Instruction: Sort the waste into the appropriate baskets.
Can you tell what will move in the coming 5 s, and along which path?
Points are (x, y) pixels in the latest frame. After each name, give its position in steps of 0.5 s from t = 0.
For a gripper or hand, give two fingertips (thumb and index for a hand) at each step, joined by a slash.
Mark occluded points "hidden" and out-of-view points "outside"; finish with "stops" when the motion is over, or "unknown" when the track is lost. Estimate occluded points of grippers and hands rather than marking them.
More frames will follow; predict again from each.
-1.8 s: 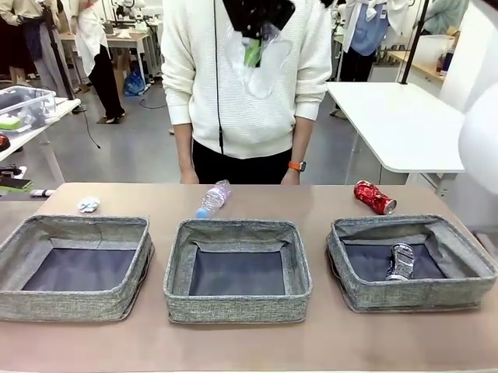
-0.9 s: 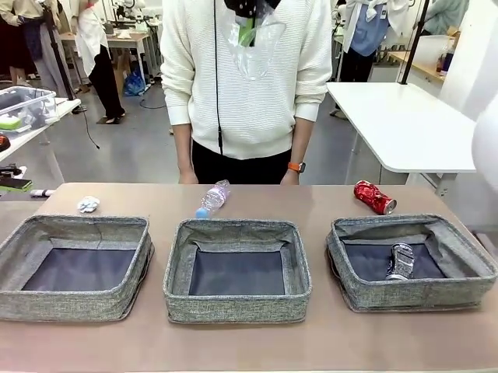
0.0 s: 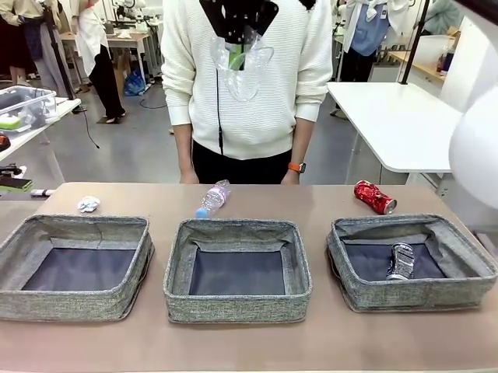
clear plastic cup: (242, 66) (242, 66) (241, 66) (241, 66) (241, 66) (241, 66) (237, 67) (209, 72) (208, 128) (262, 220) (272, 222)
hand on the right: (282, 191)/(287, 205) (281, 191)/(286, 205) (280, 191)/(286, 205) (254, 168)/(256, 181) (231, 162)/(246, 185) (230, 169)/(247, 195) (230, 173)/(248, 201) stops
robot's right gripper: (235, 68)/(234, 68) (235, 68)/(234, 68) (235, 68)/(234, 68) (235, 68)/(234, 68) (235, 68)/(234, 68) (235, 68)/(234, 68) (234, 68)/(233, 68) (199, 72)/(199, 72) (181, 116)/(180, 115) (259, 221)/(258, 221) (277, 221)/(276, 221)

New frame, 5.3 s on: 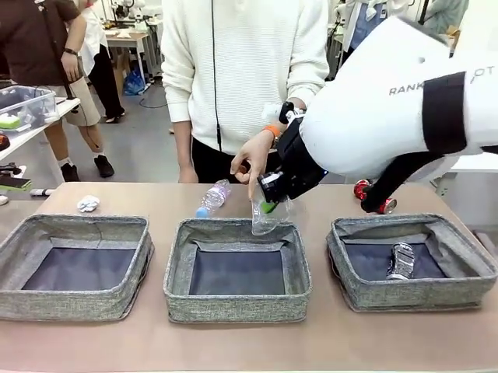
clear plastic cup: (270, 210) (245, 227) (222, 242) (217, 239) stops
hand on the left: (197, 187)/(191, 200) (198, 187)/(192, 200) (200, 187)/(193, 200) (194, 189)/(188, 202) (182, 191)/(177, 204) (174, 192)/(169, 204) (175, 192)/(170, 204) (189, 191)/(183, 203) (204, 175)/(200, 188) (215, 147)/(215, 159) (219, 145)/(212, 163)
hand on the right: (232, 173)/(251, 200) (234, 174)/(252, 201) (238, 172)/(254, 199) (249, 171)/(262, 194) (274, 185)/(280, 197) (272, 187)/(277, 200) (271, 187)/(277, 200) (273, 187)/(279, 201) (283, 188)/(289, 202) stops
robot's right gripper: (264, 210)/(264, 210) (275, 211)/(243, 214) (265, 210)/(241, 210) (268, 200)/(236, 192) (324, 150)/(337, 111) (371, 191)/(377, 137) (375, 171)/(388, 118) stops

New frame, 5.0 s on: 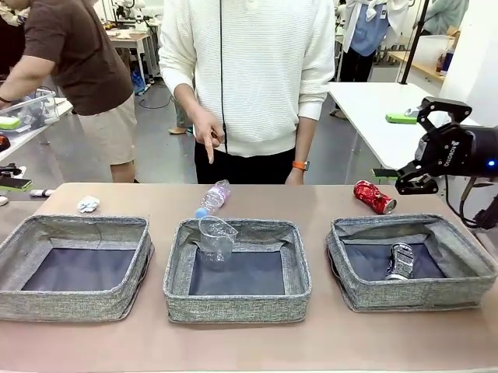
robot's left gripper: (16, 126)/(27, 182) (16, 126)/(27, 182) (118, 143)/(97, 172) (198, 174)/(165, 174) (197, 188)/(164, 186) (212, 191)/(182, 189) (220, 198)/(192, 195) (225, 202)/(199, 198) (229, 202)/(203, 199) (220, 204)/(216, 204) (223, 204)/(214, 202)

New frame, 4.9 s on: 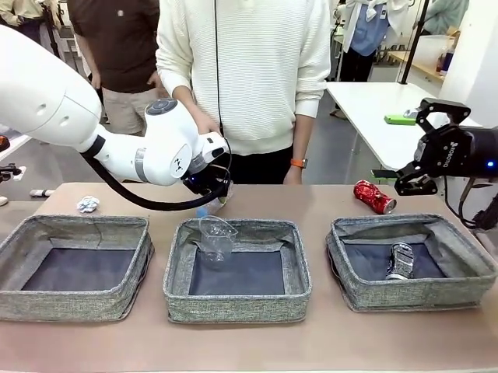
plastic bottle with blue cap: (216, 199) (216, 197) (216, 195) (240, 154) (255, 142) (243, 108) (228, 74) (228, 67) (223, 50) (230, 40) (231, 40)
hand on the left: (220, 148)/(216, 166) (219, 148)/(215, 166) (191, 172)/(187, 188) (183, 186)/(176, 199) (174, 189)/(168, 202) (181, 190)/(174, 202) (191, 190)/(185, 203) (203, 188)/(197, 202) (208, 187)/(202, 200) (201, 188)/(195, 201) (197, 189)/(190, 202)
hand on the right: (283, 186)/(289, 200) (282, 186)/(288, 200) (279, 186)/(284, 200) (265, 185)/(270, 199) (263, 186)/(268, 200) (269, 186)/(274, 200) (277, 187)/(283, 201) (287, 188)/(292, 202) (292, 187)/(297, 201) (283, 188)/(289, 202) (279, 188)/(284, 202)
robot's left gripper: (224, 204)/(213, 203) (222, 203)/(215, 202) (223, 200)/(216, 199) (250, 155)/(241, 159) (269, 133)/(261, 140) (262, 115)/(250, 120) (249, 83)/(234, 84) (240, 74)/(226, 74) (235, 59)/(221, 60) (245, 49)/(231, 51) (244, 50)/(230, 52)

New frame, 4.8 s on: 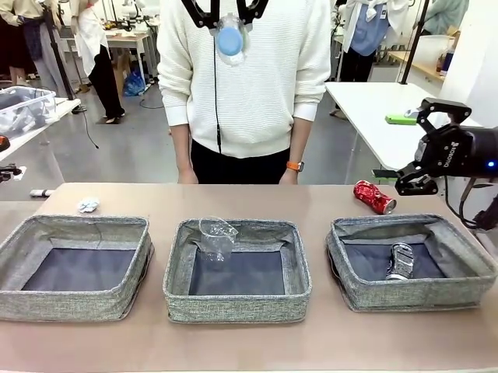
plastic bottle with blue cap: (231, 40) (231, 40) (231, 40) (231, 40) (231, 40) (235, 52) (215, 163) (233, 228) (237, 227) (247, 257) (253, 265)
hand on the left: (197, 189)/(191, 202) (196, 190)/(190, 203) (218, 170)/(214, 185) (234, 161)/(228, 176) (234, 163)/(223, 178) (235, 163)/(225, 178) (237, 164)/(226, 179) outside outside outside outside
robot's left gripper: (244, 50)/(230, 52) (244, 50)/(230, 52) (244, 50)/(230, 52) (244, 50)/(230, 52) (244, 50)/(230, 52) (248, 65)/(234, 66) (227, 167)/(214, 168) (246, 225)/(233, 227) (259, 221)/(228, 225) (265, 212)/(229, 218) (271, 206)/(222, 216)

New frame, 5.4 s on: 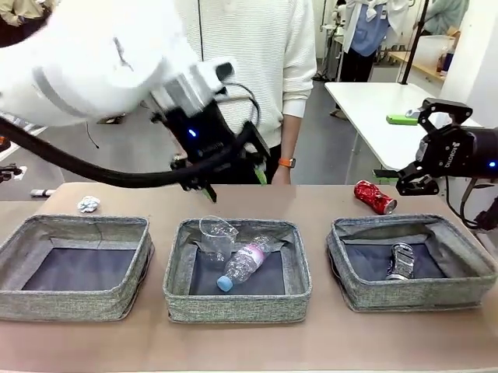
hand on the left: outside outside outside (172, 190)/(166, 203) (184, 189)/(178, 201) (190, 188)/(184, 201) stops
hand on the right: (272, 186)/(277, 200) (267, 186)/(272, 200) (262, 187)/(268, 201) (260, 188)/(265, 202) (270, 186)/(277, 196) (297, 169)/(318, 180) (317, 158)/(349, 174) stops
robot's left gripper: (262, 179)/(216, 196) (113, 93)/(101, 142) (70, 124)/(70, 173) (70, 129)/(71, 177) stops
robot's right gripper: (374, 172)/(387, 119) (374, 173)/(387, 120) (374, 173)/(387, 120) (374, 173)/(387, 120) (374, 173)/(387, 120) (374, 173)/(387, 120) (374, 173)/(387, 120) (374, 176)/(384, 124) (380, 201)/(354, 176) (417, 194)/(382, 180) (453, 199)/(416, 201)

